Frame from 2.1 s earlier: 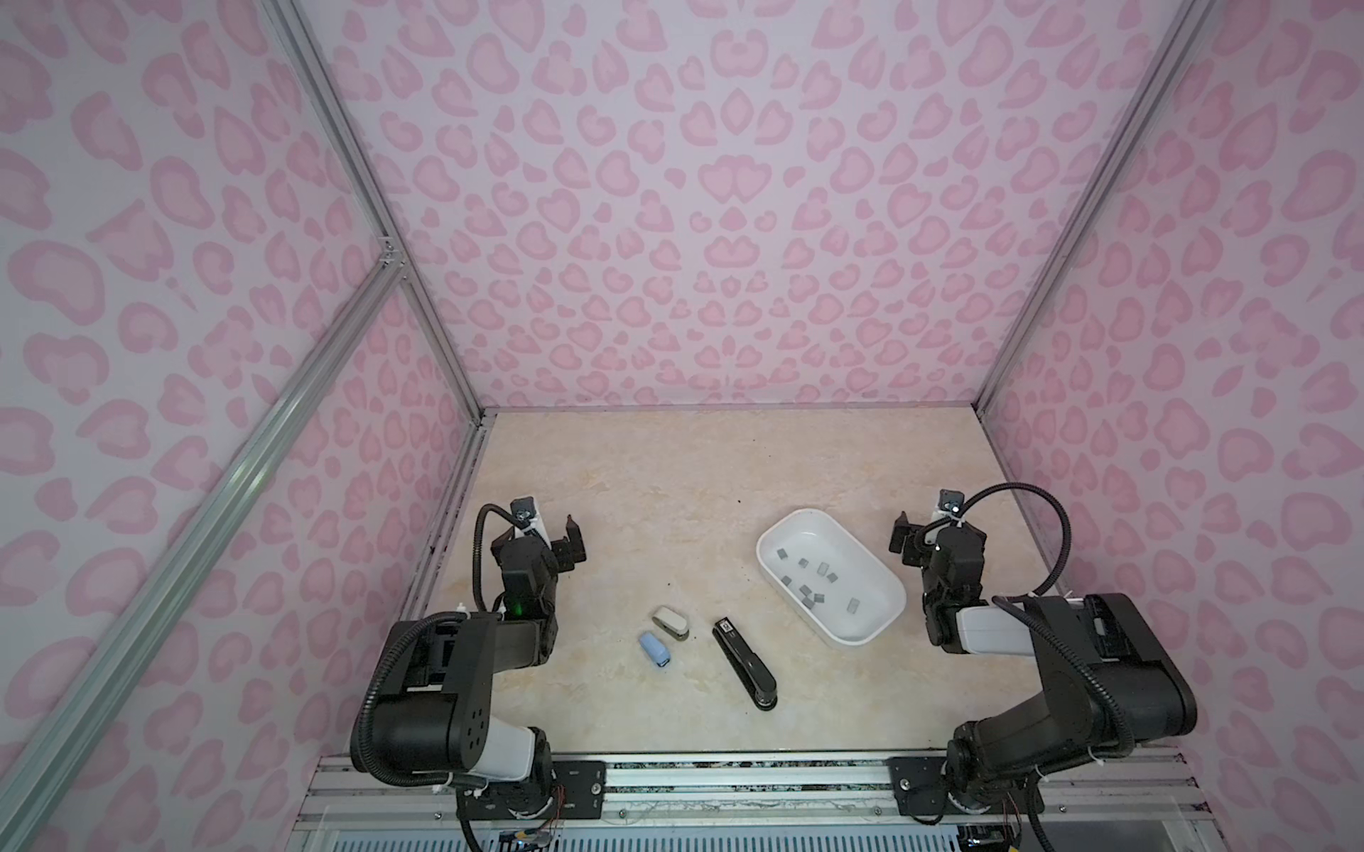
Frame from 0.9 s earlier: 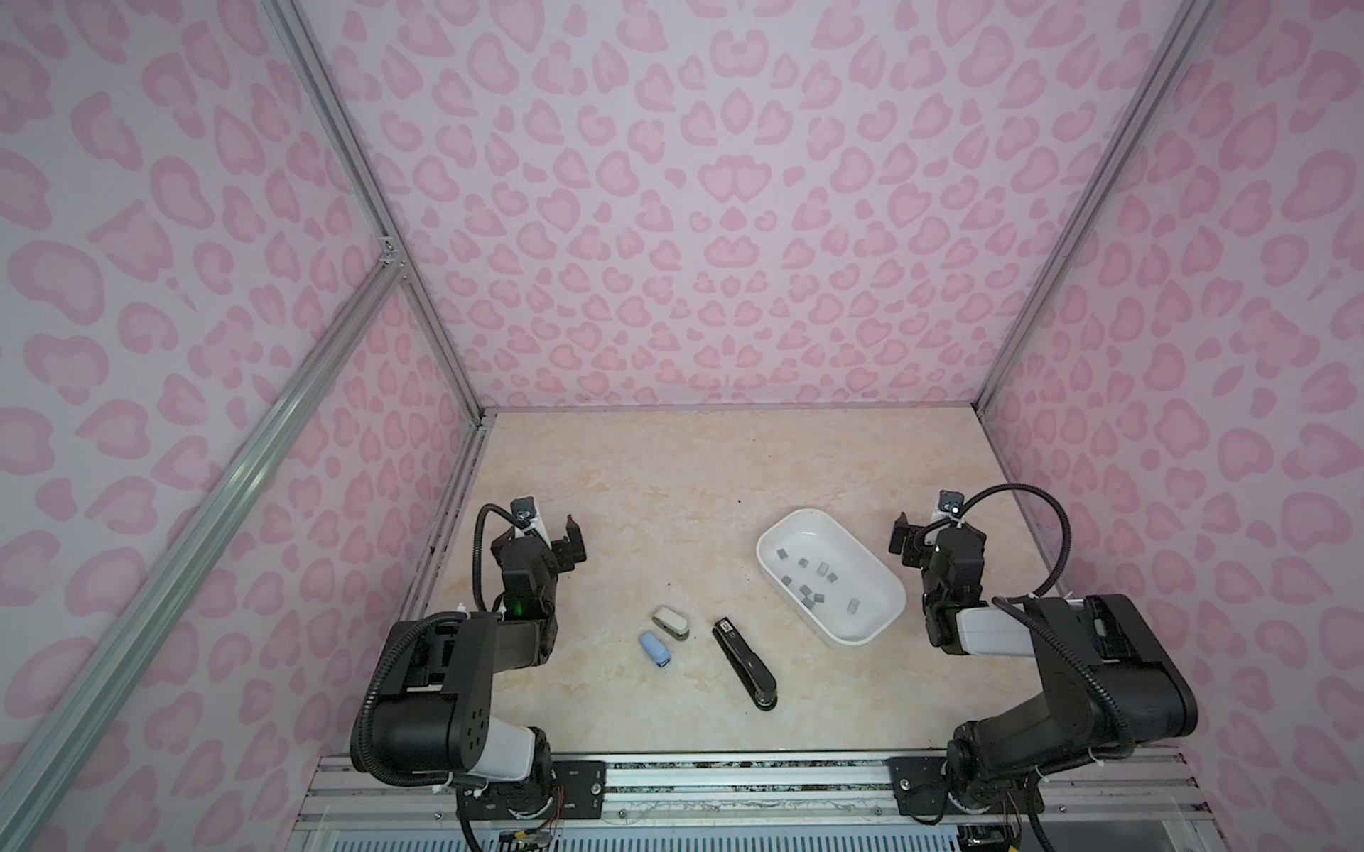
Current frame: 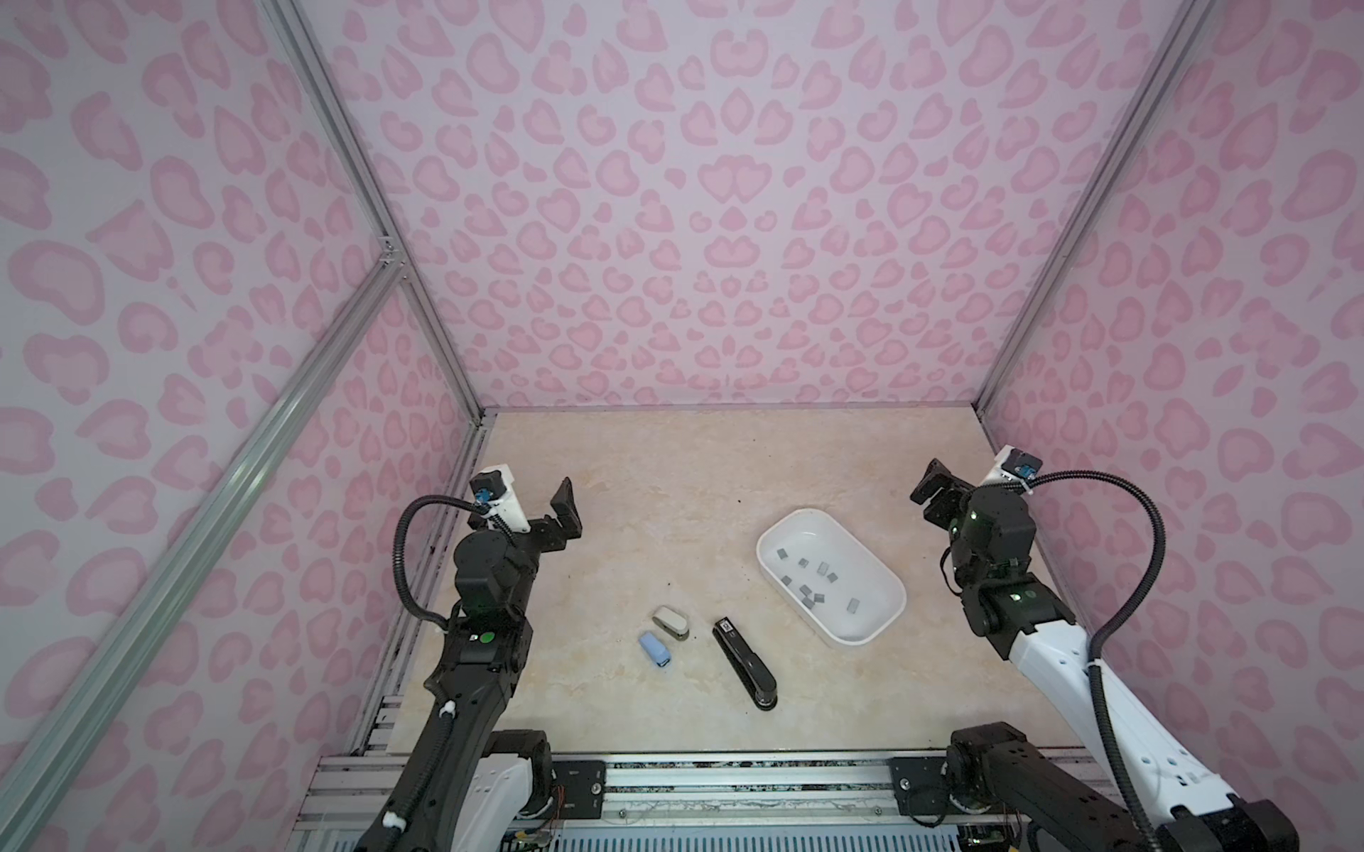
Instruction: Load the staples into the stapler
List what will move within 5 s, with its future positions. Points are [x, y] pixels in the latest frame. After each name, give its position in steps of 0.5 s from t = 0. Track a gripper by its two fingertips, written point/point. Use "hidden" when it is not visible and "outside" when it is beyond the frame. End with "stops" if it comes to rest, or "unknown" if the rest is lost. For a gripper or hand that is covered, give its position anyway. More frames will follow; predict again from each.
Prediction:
black stapler: [746, 662] [746, 662] [746, 662] [753, 655] [765, 649] [767, 648] [767, 650] [767, 650] [757, 627] [745, 600] [737, 603]
robot's left gripper: [511, 488]/[569, 481] [521, 501]/[572, 490] [640, 543]/[677, 572] [693, 573]/[714, 611] [743, 605]/[754, 645] [770, 611]/[777, 648] [780, 629]/[783, 667] [791, 633]/[793, 666] [796, 644]/[796, 656] [775, 593]/[779, 609] [758, 584]/[763, 601]
robot's right gripper: [932, 462]/[987, 489] [760, 627]/[801, 601] [755, 698]/[798, 664] [766, 681]/[804, 658] [787, 661]/[826, 644] [812, 635]/[852, 624] [832, 629]/[868, 624] [831, 634]/[867, 629] [832, 633]/[867, 628] [817, 619]/[848, 612] [792, 594]/[814, 589]

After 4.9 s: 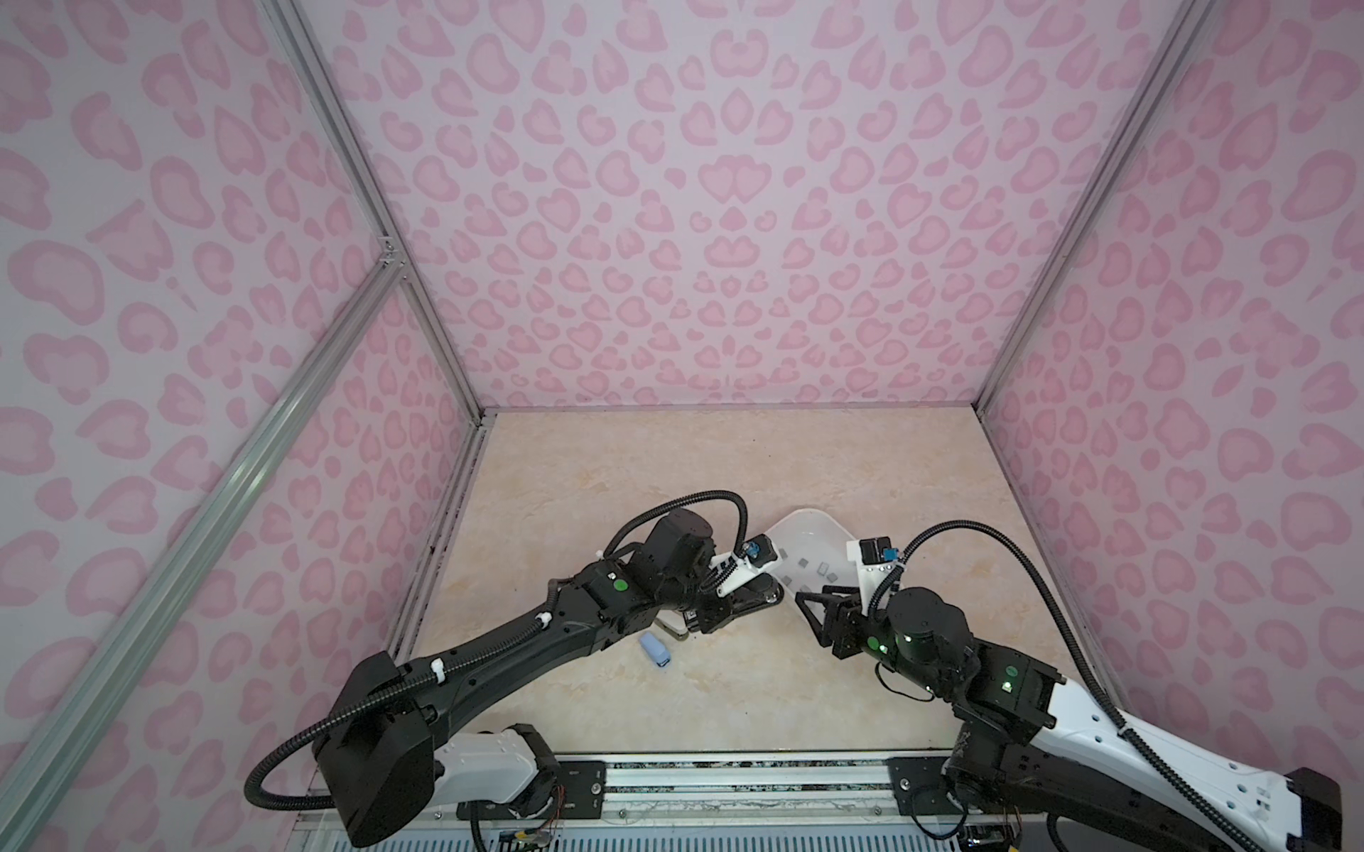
black stapler: [737, 603] [737, 603] [737, 607] [737, 609] [744, 607] [776, 599] [784, 593] [791, 587] [777, 585] [758, 584] [744, 585]
robot's left gripper: [757, 581]/[762, 598] [758, 579]/[765, 597] [760, 587]/[765, 605] [758, 589]/[763, 607] [752, 585]/[759, 604] [739, 577]/[747, 596] [722, 561]/[735, 581] [697, 530]/[723, 555] [732, 539]/[756, 568] [751, 550]/[773, 580] [755, 562]/[768, 595]
robot's right gripper: [797, 596]/[821, 591] [777, 589]/[795, 588] [777, 584]/[787, 585] [768, 586]/[773, 588] [777, 583]/[779, 584] [815, 568]/[816, 569] [822, 562]/[824, 562] [822, 569]/[824, 570] [803, 554]/[805, 555] [784, 552]/[786, 553] [778, 558]/[779, 559]

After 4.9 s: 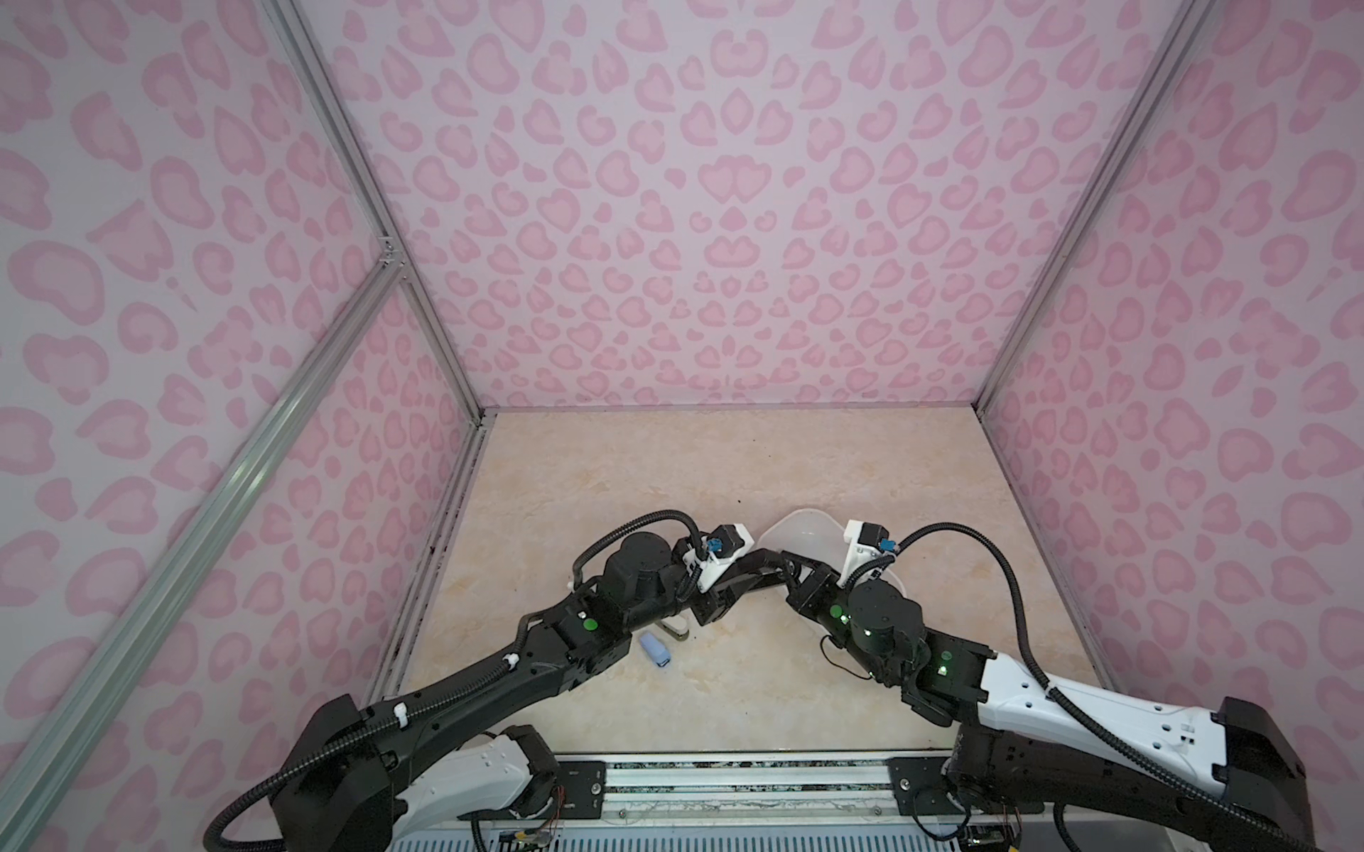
black stapler: [742, 581] [752, 601] [744, 597] [744, 596] [752, 600] [754, 599] [755, 601] [756, 605] [751, 580] [722, 580] [702, 593]
robot's left gripper: [741, 544]/[762, 578] [773, 584]/[779, 611] [765, 580]/[773, 608] [761, 574]/[771, 607] [767, 570]/[778, 602] [768, 575]/[777, 600] [771, 582]/[775, 596] [767, 579]/[772, 597] [747, 565]/[753, 582] [716, 532]/[721, 550] [720, 581]/[719, 601]
robot's right gripper: [780, 555]/[782, 557] [785, 570]/[787, 571] [774, 566]/[776, 567] [772, 565]/[773, 566] [779, 575]/[781, 576] [788, 572]/[789, 573] [786, 574]/[787, 575] [810, 581]/[815, 585] [825, 546]/[849, 553] [803, 541]/[826, 522] [750, 612]/[761, 574]

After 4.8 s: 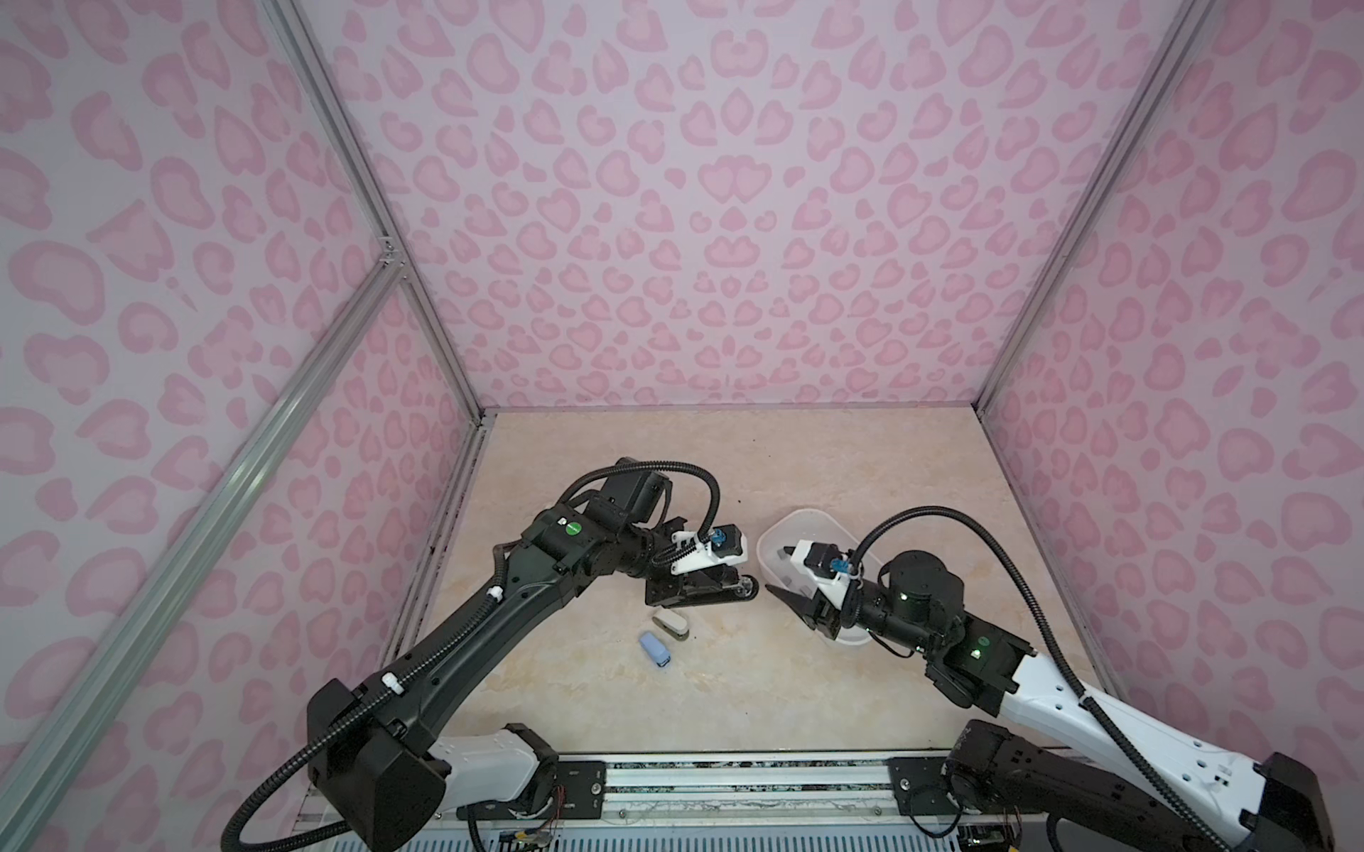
black stapler: [703, 590] [701, 598] [698, 603] [696, 602] [696, 601] [699, 601] [697, 600] [695, 599] [696, 591] [711, 575] [722, 570]
robot's left gripper: [719, 568]/[719, 587] [727, 589]/[725, 608] [716, 583]/[715, 602] [718, 579]/[717, 598] [721, 580]/[719, 600] [721, 579]/[720, 599] [721, 577]/[720, 596] [719, 577]/[718, 597] [706, 564]/[706, 585] [677, 544]/[679, 564] [655, 523]/[660, 541]
robot's right gripper: [767, 583]/[784, 550] [738, 611]/[745, 583] [726, 601]/[728, 591] [723, 616]/[728, 592] [728, 609]/[734, 585] [730, 611]/[742, 572] [718, 598]/[726, 574] [721, 598]/[725, 585] [733, 593]/[735, 584] [759, 589]/[762, 580] [771, 585]/[774, 576]

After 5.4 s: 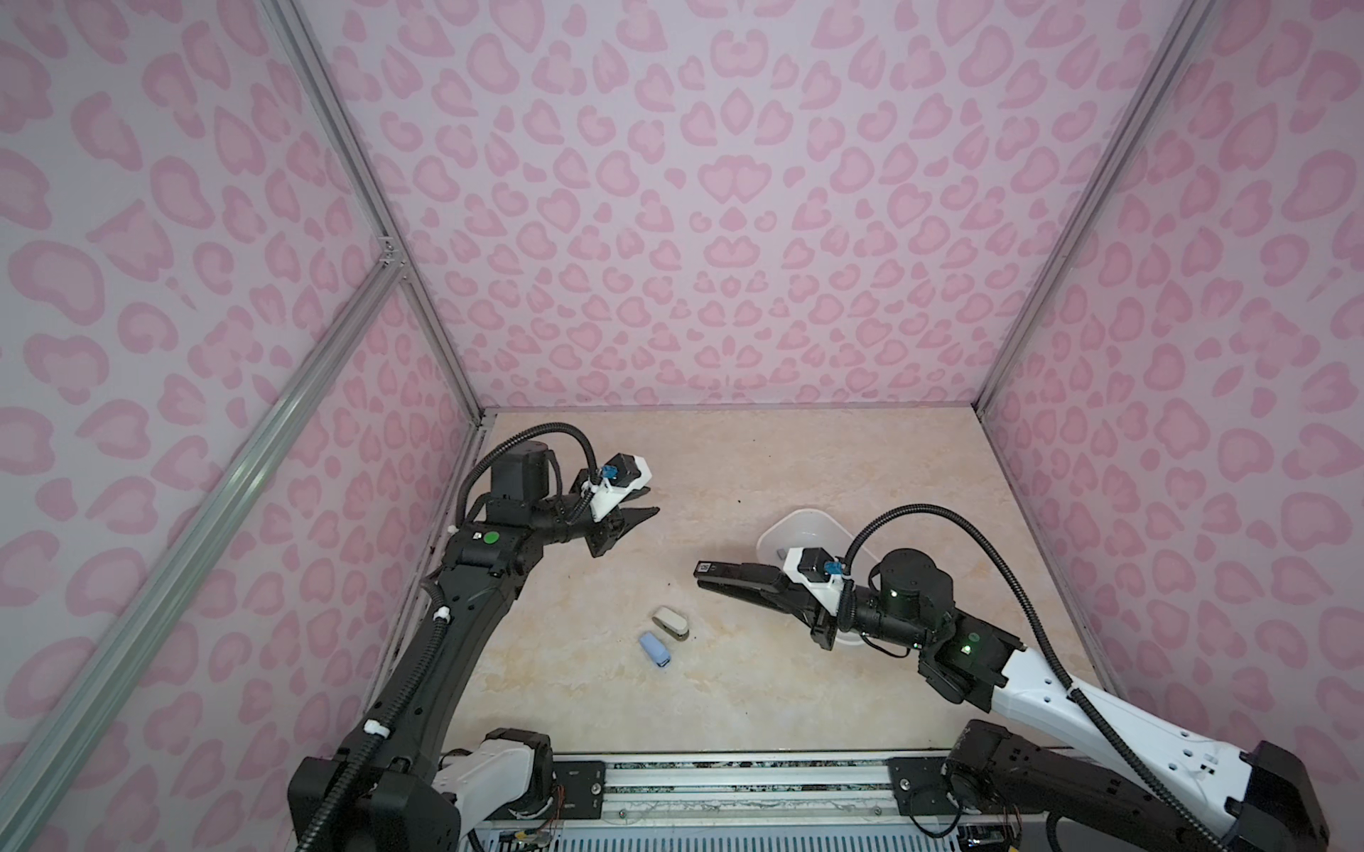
black stapler: [754, 584] [750, 535] [731, 556] [725, 560] [726, 559] [730, 556] [729, 544] [746, 546] [733, 571] [731, 576] [728, 583]
robot's left gripper: [651, 493]/[659, 512] [683, 508]/[696, 531] [723, 544]/[735, 570] [727, 533]/[741, 561] [721, 532]/[734, 559] [697, 500]/[710, 517] [696, 491]/[709, 507] [643, 468]/[666, 481] [626, 465]/[652, 474] [607, 518]/[645, 522] [599, 553]/[637, 549]
robot's right gripper: [762, 589]/[765, 580] [754, 539]/[759, 533] [735, 562]/[739, 555] [737, 567]/[742, 561] [735, 565]/[740, 559] [737, 569]/[742, 563] [766, 558]/[770, 553] [789, 550]/[794, 546] [778, 565]/[783, 561] [759, 586]/[765, 582] [763, 613]/[768, 609]

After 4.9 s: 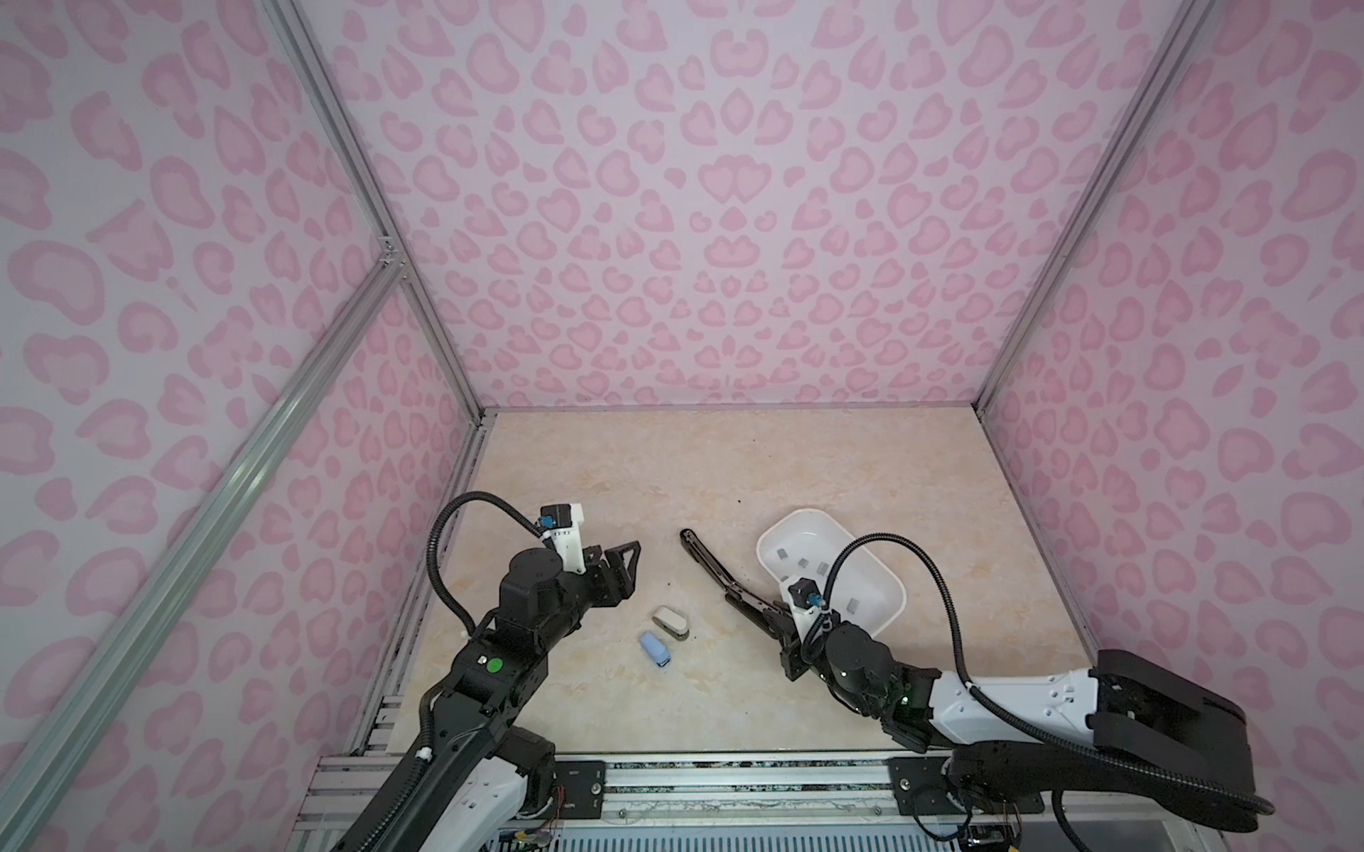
robot's left gripper: [602, 548]/[639, 545] [595, 560]/[634, 556] [595, 560]/[634, 556] [594, 566]/[634, 562] [587, 587]/[628, 584] [581, 600]/[624, 597] [590, 598]/[633, 598] [606, 589]/[646, 593] [632, 587]/[670, 595] [663, 582]/[701, 595] [676, 590]/[699, 598]
robot's right gripper: [765, 611]/[771, 607] [750, 609]/[756, 605] [746, 611]/[757, 604] [742, 611]/[757, 602] [706, 625]/[728, 607] [669, 635]/[690, 616] [681, 619]/[699, 604] [690, 623]/[702, 611] [695, 603]/[705, 595] [727, 602]/[743, 592] [744, 603]/[761, 593]

